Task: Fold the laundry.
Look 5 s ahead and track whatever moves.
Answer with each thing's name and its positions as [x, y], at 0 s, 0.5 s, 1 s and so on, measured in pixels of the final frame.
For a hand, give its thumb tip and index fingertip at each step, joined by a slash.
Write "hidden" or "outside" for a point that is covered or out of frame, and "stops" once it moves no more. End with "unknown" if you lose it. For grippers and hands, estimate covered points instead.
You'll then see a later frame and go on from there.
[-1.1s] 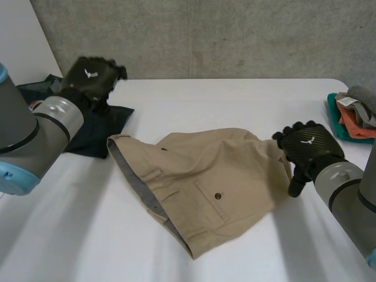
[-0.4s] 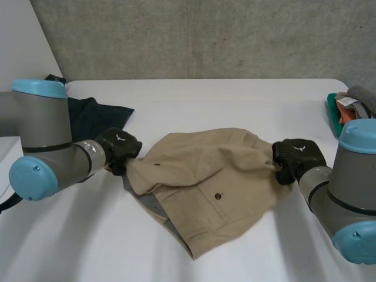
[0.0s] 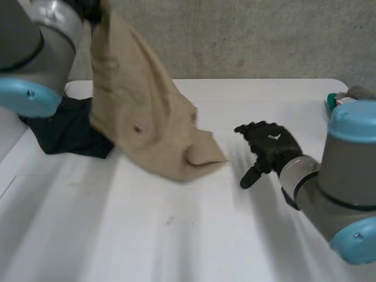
khaki shorts: [145, 112] [195, 173] [191, 175] [199, 159] [205, 155] [206, 167] [207, 160] [209, 142] [202, 111] [200, 36] [200, 143]
left gloved robot hand: [94, 22]/[103, 9] [246, 171]/[286, 116] [110, 120]/[140, 91] [133, 131]/[152, 108] [150, 141]/[161, 108] [129, 165]/[148, 116] [99, 173]/[122, 141] [108, 121]/[118, 103] [101, 84]/[110, 61] outside [116, 187]/[133, 164]
right gloved robot hand: [244, 186]/[236, 130] [314, 159]/[312, 111] [257, 211]/[247, 156] [267, 145]/[261, 113] [276, 107]/[273, 79] [265, 164]/[256, 114] [253, 209]/[235, 161] [275, 142]/[263, 110] [288, 97]/[278, 75] outside [273, 176]/[255, 154]

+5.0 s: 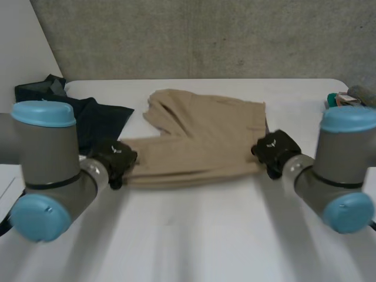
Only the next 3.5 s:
khaki shorts: [200, 143] [211, 195] [206, 195] [204, 197] [202, 196] [198, 193] [197, 189] [198, 186]
left gloved robot hand: [116, 187]/[133, 164] [106, 263]/[154, 210] [144, 167]/[168, 141] [154, 165]/[176, 144] [144, 167]/[165, 141] [122, 173]/[144, 135] [121, 239]/[149, 192] [132, 272]/[160, 227]
right gloved robot hand: [273, 176]/[255, 154] [305, 233]/[276, 210] [295, 220]/[268, 193] [295, 218]/[270, 191] [294, 218]/[268, 190] [292, 219]/[266, 189] [282, 203]/[264, 178] [282, 195]/[270, 175]

